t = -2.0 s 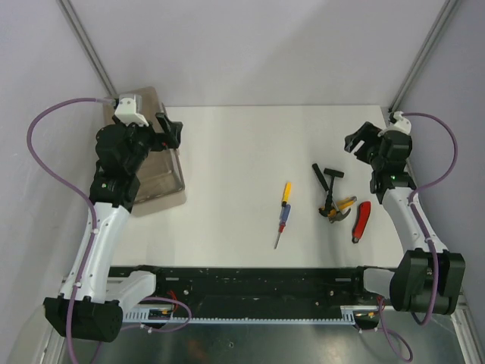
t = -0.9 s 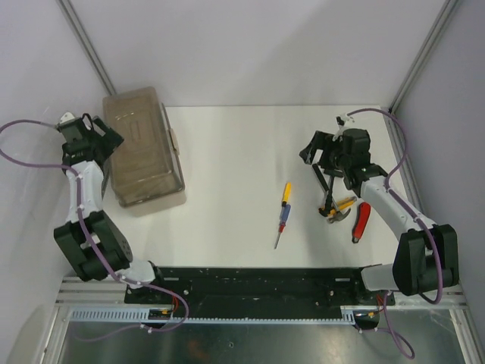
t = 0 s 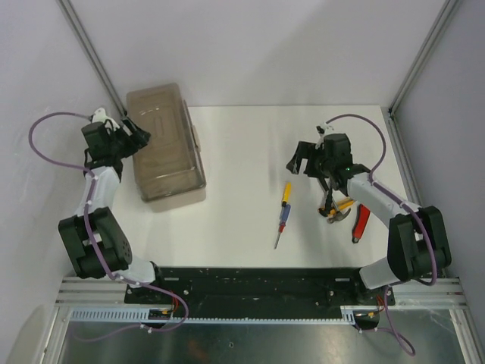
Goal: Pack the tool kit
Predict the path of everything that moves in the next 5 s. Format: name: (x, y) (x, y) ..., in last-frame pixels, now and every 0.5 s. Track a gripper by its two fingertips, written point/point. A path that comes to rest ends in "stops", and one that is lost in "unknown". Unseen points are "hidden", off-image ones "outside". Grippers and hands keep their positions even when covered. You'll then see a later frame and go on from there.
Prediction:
beige toolbox with translucent lid: (166, 146) (181, 149) (202, 153) stops
robot's left gripper: (134, 144)/(149, 134) (146, 149)/(162, 142) (173, 151)/(186, 148) (173, 157)/(190, 153) (144, 149)/(167, 139) (149, 150)/(171, 140) (160, 150)/(181, 142) (164, 152)/(185, 143) (170, 156)/(190, 148) (168, 160)/(189, 151) (169, 163)/(190, 154)
robot's right gripper: (287, 166)/(307, 169) (259, 159)/(273, 163) (236, 155)/(243, 161) (240, 157)/(251, 163) (285, 134)/(309, 142) (283, 146)/(305, 150) (254, 138)/(266, 146) (256, 149)/(259, 161) (250, 152)/(249, 167) (242, 150)/(241, 166) (239, 153)/(238, 168)

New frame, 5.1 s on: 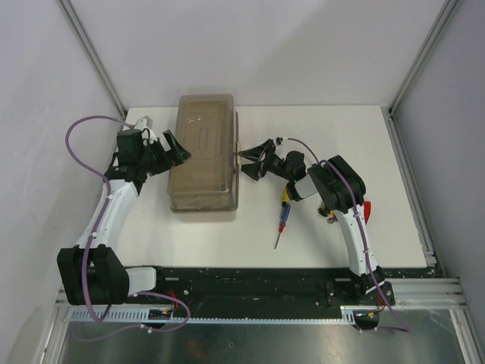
robot's left gripper: (170, 163)/(189, 154) (172, 163)/(192, 155) (173, 163)/(192, 155) (172, 162)/(192, 154) (172, 161)/(191, 153) (172, 160)/(192, 153) (172, 160)/(192, 153) (171, 160)/(192, 152) (171, 160)/(192, 152) (169, 159)/(191, 152) (162, 152)/(187, 146)
robot's right gripper: (238, 154)/(238, 166) (237, 153)/(237, 166) (237, 155)/(237, 165) (235, 153)/(236, 164) (234, 156)/(236, 164) (235, 156)/(238, 164) (236, 156)/(240, 163) (234, 152)/(242, 162) (234, 150)/(244, 160) (240, 150)/(251, 158) (244, 154)/(253, 161)

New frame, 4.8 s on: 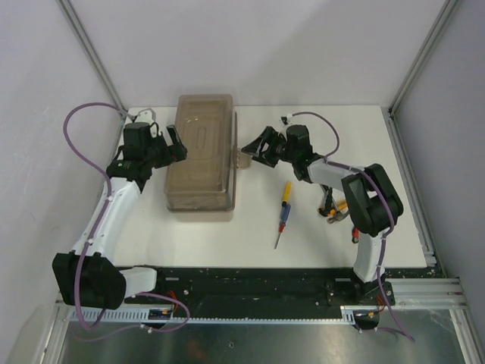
beige toolbox with translucent lid: (202, 153) (202, 153) (202, 153) (202, 153) (201, 153) (200, 153) (198, 153) (192, 151) (186, 149) stops
robot's left gripper: (161, 157)/(185, 149) (178, 143)/(204, 141) (205, 143)/(233, 150) (211, 143)/(236, 153) (209, 148)/(234, 157) (214, 146)/(229, 150) (208, 140)/(220, 142) (183, 129)/(198, 128) (163, 127)/(179, 123) (159, 127)/(175, 122) (157, 127)/(172, 122)
robot's right gripper: (242, 150)/(252, 157) (243, 161)/(250, 166) stops

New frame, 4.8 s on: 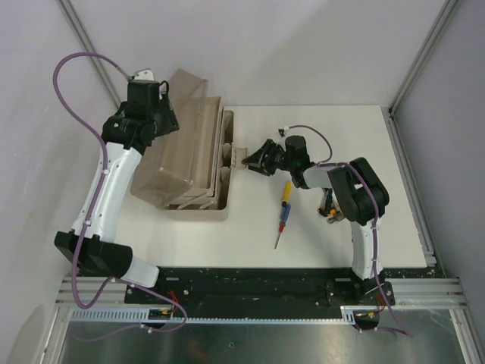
robot's left gripper: (157, 126)/(172, 122) (149, 128)/(165, 121) (137, 128)/(153, 120) (127, 131)/(143, 121) (123, 132)/(139, 121) (128, 131)/(144, 122) (129, 131)/(146, 122) (129, 131)/(146, 122) (129, 132)/(145, 123) (128, 135)/(145, 124) (121, 142)/(138, 130)
robot's right gripper: (244, 161)/(249, 166) (245, 161)/(250, 166) (245, 160)/(251, 166) (247, 160)/(252, 166) (247, 161)/(253, 167) (253, 155)/(263, 164) (247, 154)/(259, 161) (229, 186)/(243, 189) (228, 177)/(238, 178) (234, 176)/(235, 176) (243, 169)/(245, 170)

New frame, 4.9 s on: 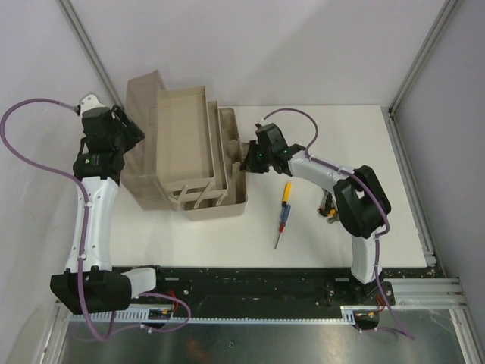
beige toolbox with translucent lid: (185, 147) (191, 147) (197, 148) (203, 149) (205, 151) stops
robot's left gripper: (122, 142)/(139, 130) (124, 144)/(140, 133) (134, 146)/(148, 137) (138, 163)/(151, 154) (142, 181)/(153, 173) (140, 176)/(145, 171) (132, 179)/(141, 169) (109, 171)/(125, 152) (103, 174)/(118, 152) (107, 174)/(123, 153) (109, 175)/(124, 154)
robot's right gripper: (243, 170)/(245, 170) (249, 168)/(250, 169) (265, 165)/(266, 165) (266, 162)/(267, 163) (266, 160)/(267, 160) (267, 159)/(268, 160) (266, 161)/(271, 163) (287, 144)/(301, 152) (319, 183)/(331, 190) (327, 188)/(337, 195) (321, 200)/(329, 204)

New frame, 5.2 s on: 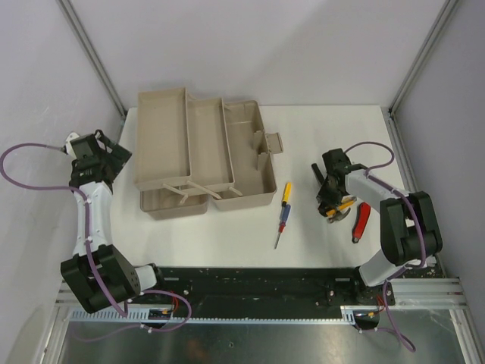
small black mallet: (331, 189) (325, 172) (281, 139) (242, 148) (242, 157) (241, 164) stops
yellow and black utility knife: (338, 206) (338, 206) (338, 206) (338, 206) (338, 206) (338, 206) (338, 206) (338, 206) (336, 205) (332, 203) (330, 200)
robot's right gripper: (321, 202)/(326, 204) (317, 186)/(322, 188) (267, 159)/(272, 159) (243, 164)/(247, 164) (243, 175)/(248, 175) (238, 174)/(250, 173) (259, 155)/(265, 155) (315, 180)/(333, 184) (326, 201)/(338, 204) (327, 197)/(334, 198) (330, 195)/(330, 195)

